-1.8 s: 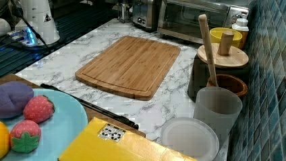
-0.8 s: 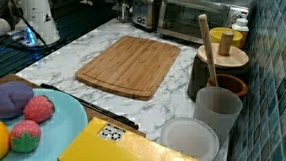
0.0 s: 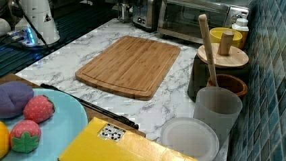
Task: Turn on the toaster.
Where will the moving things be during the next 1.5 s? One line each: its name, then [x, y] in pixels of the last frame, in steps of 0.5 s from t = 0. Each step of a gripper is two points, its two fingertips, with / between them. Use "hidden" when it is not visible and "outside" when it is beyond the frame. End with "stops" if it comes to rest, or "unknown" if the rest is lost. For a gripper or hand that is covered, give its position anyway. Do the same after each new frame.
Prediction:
toaster lever: [139, 4] [139, 7] [139, 11] [139, 14]
robot gripper: [138, 2]/[141, 3] [138, 6]/[141, 6] [138, 10]/[141, 10] [138, 12]/[141, 13]

